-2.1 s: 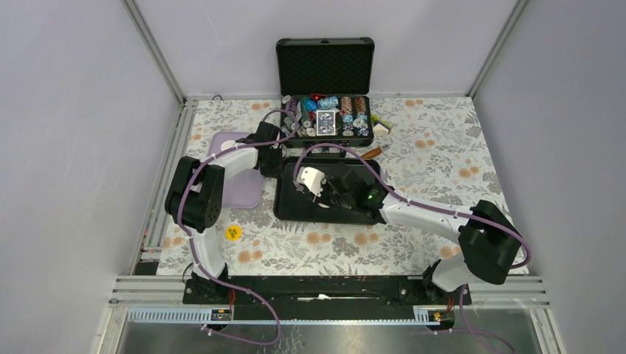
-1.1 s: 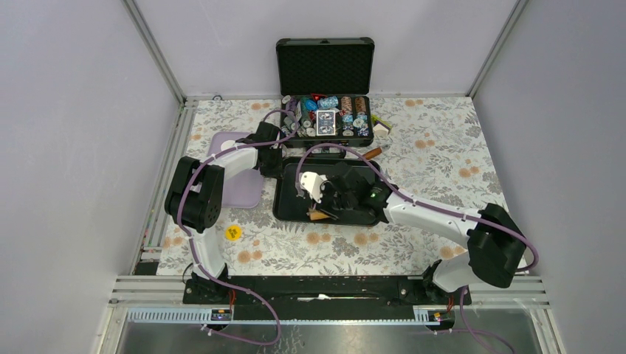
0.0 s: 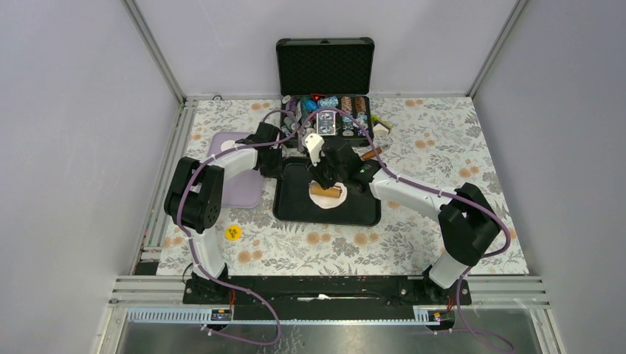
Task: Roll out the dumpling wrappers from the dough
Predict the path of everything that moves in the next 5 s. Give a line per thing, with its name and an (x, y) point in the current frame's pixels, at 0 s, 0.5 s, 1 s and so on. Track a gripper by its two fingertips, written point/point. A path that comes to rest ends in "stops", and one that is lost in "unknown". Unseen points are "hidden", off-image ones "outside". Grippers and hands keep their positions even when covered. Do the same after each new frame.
wooden dough roller: (326, 188) (326, 189) (325, 191) (323, 183) (322, 186) (320, 193) (317, 200) (331, 186) (332, 189) (328, 195) (323, 198)
robot's right gripper: (315, 180)/(320, 174) (314, 183)/(319, 177) (314, 184)/(318, 178) (314, 171)/(319, 165) (310, 173)/(315, 167) (309, 181)/(315, 175) (306, 190)/(311, 184) (335, 157)/(341, 156) (334, 168)/(340, 169) (327, 170)/(333, 171) (323, 175)/(329, 175)

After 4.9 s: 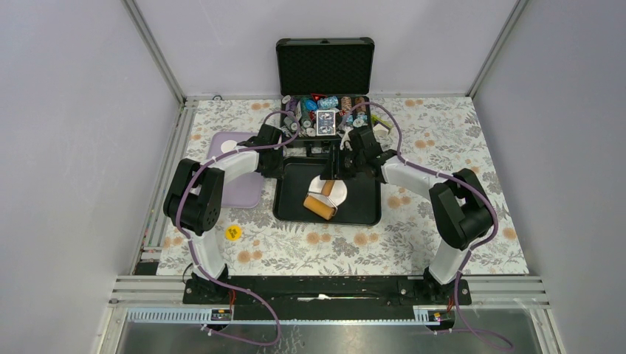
wooden dough roller: (322, 200) (334, 181) (324, 194) (331, 190) (336, 186) (336, 184) (336, 182) (334, 186) (328, 200) (332, 191) (333, 182)
robot's right gripper: (321, 177)/(328, 177) (336, 158)/(342, 158) (324, 171)/(330, 171) (327, 172)/(332, 172) (334, 162)/(339, 161) (331, 170)/(336, 169) (331, 173)/(336, 172) (332, 162)/(337, 161) (324, 176)/(329, 176) (328, 170)/(333, 169) (328, 157)/(334, 155)

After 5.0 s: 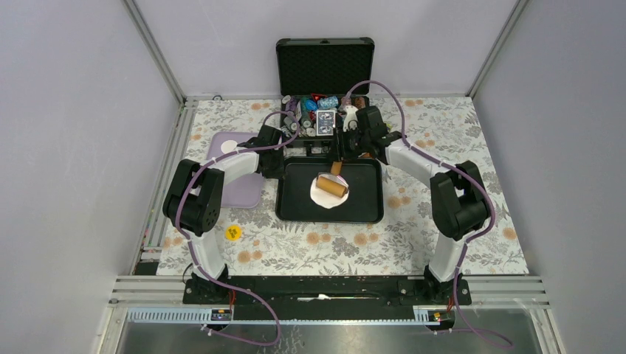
wooden dough roller: (333, 181) (328, 188) (326, 190) (327, 179) (325, 177) (319, 188) (319, 189) (318, 191) (316, 195) (320, 193) (334, 183)
robot's right gripper: (327, 158)/(333, 156) (319, 165)/(325, 163) (318, 167)/(324, 165) (323, 165)/(329, 164) (320, 160)/(326, 159) (314, 165)/(320, 164) (315, 167)/(320, 165) (312, 169)/(318, 166) (310, 172)/(316, 169) (305, 180)/(311, 176) (334, 158)/(339, 156)

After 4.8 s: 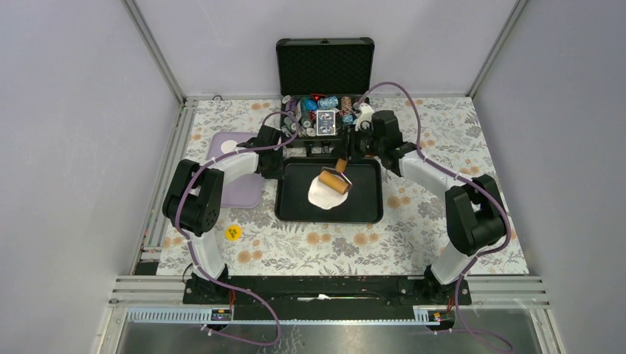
wooden dough roller: (335, 177) (331, 195) (327, 202) (323, 189) (317, 194) (315, 196) (329, 175) (334, 191) (328, 204) (335, 180) (330, 191)
robot's right gripper: (331, 152)/(336, 151) (325, 172)/(330, 170) (319, 179)/(324, 176) (323, 152)/(328, 149) (309, 172)/(314, 169) (307, 175)/(312, 172) (322, 155)/(327, 153) (332, 168)/(336, 166) (322, 181)/(326, 179) (334, 153)/(339, 151) (317, 177)/(322, 174)

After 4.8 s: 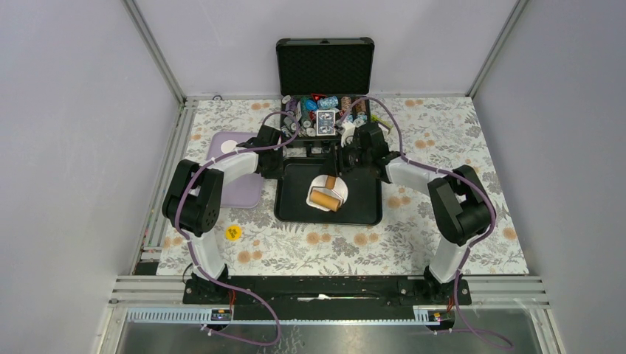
wooden dough roller: (327, 195) (337, 183) (335, 188) (332, 195) (337, 191) (337, 192) (335, 195) (331, 199) (336, 194) (334, 194) (331, 196)
robot's right gripper: (320, 172)/(325, 169) (319, 178)/(324, 176) (333, 163)/(337, 161) (328, 173)/(332, 171) (338, 166)/(342, 165) (332, 170)/(337, 169) (340, 169)/(344, 169) (324, 180)/(329, 180) (345, 162)/(349, 162) (332, 169)/(337, 169) (329, 170)/(334, 169)

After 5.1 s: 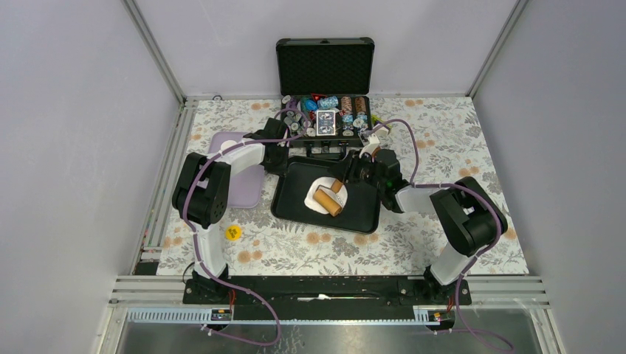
wooden dough roller: (331, 197) (330, 197) (329, 198) (328, 200) (323, 207) (342, 174) (339, 201) (334, 197) (327, 201) (323, 210) (323, 218)
black tray: (327, 195) (327, 195) (327, 195) (327, 195) (327, 196) (329, 197) (330, 201) (330, 205) (329, 209) stops
flat white dough: (326, 196) (326, 196) (326, 196) (326, 196) (326, 197) (327, 198) (329, 201) (327, 205) (326, 209) stops
robot's right gripper: (329, 170)/(334, 169) (328, 171)/(333, 170) (326, 172)/(330, 170) (323, 174)/(328, 172) (316, 182)/(320, 179) (334, 145)/(338, 143) (331, 177)/(334, 175) (324, 185)/(327, 182) (315, 158)/(318, 154) (310, 191)/(312, 186) (308, 205)/(309, 200)

